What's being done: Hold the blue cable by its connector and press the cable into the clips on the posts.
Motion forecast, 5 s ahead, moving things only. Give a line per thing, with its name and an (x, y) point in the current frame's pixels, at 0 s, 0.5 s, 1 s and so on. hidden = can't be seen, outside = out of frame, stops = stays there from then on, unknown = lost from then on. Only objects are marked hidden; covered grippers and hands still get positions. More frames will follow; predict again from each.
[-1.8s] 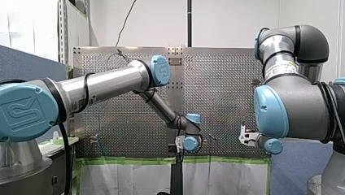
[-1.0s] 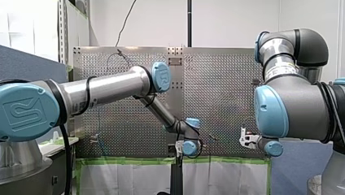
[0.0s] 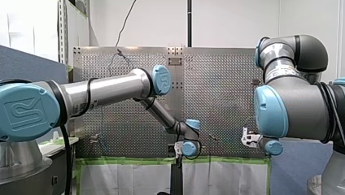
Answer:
robot's left gripper: (198, 145) (199, 141) (200, 139) (199, 140) (199, 140) (200, 140) (204, 143) (208, 138) (208, 142) (215, 141) (214, 140)

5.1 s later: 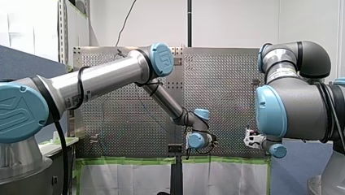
blue cable: (150, 114) (150, 114) (150, 114) (148, 117) (147, 119) (146, 121) stops
robot's left gripper: (214, 140) (213, 140) (213, 141) (212, 142) (208, 144) (208, 137) (205, 133) (205, 140) (209, 136) (198, 134) (197, 140)
robot's right gripper: (251, 135) (251, 135) (250, 135) (250, 136) (248, 145) (247, 149) (249, 145) (248, 140) (246, 139) stops

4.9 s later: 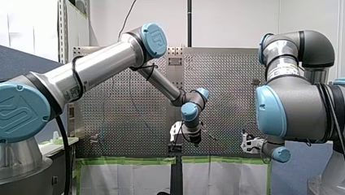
robot's left gripper: (197, 141) (198, 137) (196, 145) (198, 138) (195, 141) (198, 140) (197, 141) (193, 144) (194, 153) (191, 160) (191, 160)

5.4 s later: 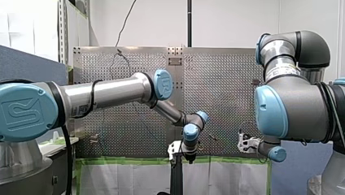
robot's left gripper: (191, 159) (192, 156) (193, 154) (198, 147) (203, 142) (204, 140) (204, 142) (205, 136) (203, 137) (200, 137) (199, 137)

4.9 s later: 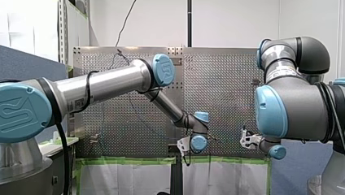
blue cable: (145, 122) (145, 122) (146, 120) (147, 120) (147, 119) (147, 118) (148, 117) stops
robot's left gripper: (198, 137) (198, 136) (198, 138) (196, 143) (197, 140) (195, 136) (196, 136) (200, 138) (202, 142) (208, 143) (214, 140)
robot's right gripper: (243, 134) (243, 133) (242, 133) (243, 135) (244, 132) (245, 129) stops

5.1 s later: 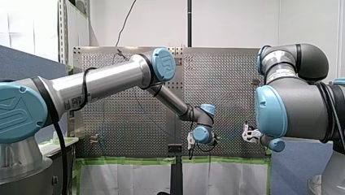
robot's left gripper: (214, 140) (214, 141) (214, 141) (211, 138) (210, 127) (203, 119) (194, 116) (185, 112) (180, 106) (177, 97) (172, 93)

